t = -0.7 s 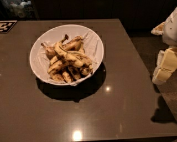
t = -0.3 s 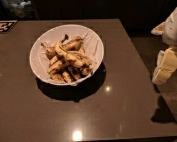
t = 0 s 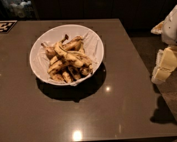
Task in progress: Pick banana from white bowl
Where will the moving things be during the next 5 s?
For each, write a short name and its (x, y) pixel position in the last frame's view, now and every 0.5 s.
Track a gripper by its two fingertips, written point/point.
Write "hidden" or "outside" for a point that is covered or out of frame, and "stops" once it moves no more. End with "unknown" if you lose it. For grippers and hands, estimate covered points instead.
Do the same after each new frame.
robot gripper: (155, 82)/(152, 31) (145, 83)/(140, 34) (137, 84)/(128, 35) (124, 81)/(118, 34) (111, 79)/(107, 33) (103, 77)/(102, 32) (96, 79)/(94, 33) (91, 82)/(89, 36) (85, 84)/(83, 38) (79, 84)/(78, 38) (74, 82)/(74, 38)

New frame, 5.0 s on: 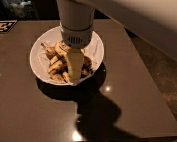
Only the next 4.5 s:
spotted yellow banana: (67, 55) (67, 55) (67, 55) (67, 55) (67, 55) (67, 54) (65, 53) (64, 52) (65, 53) (65, 55)
robot gripper: (74, 82)/(74, 38) (71, 80)/(71, 38) (68, 78)/(68, 37) (66, 77)/(65, 37) (66, 72)/(66, 44) (68, 66)/(68, 50) (68, 63)/(68, 50) (68, 61)/(69, 49) (70, 62)/(72, 50) (72, 64)/(74, 52)

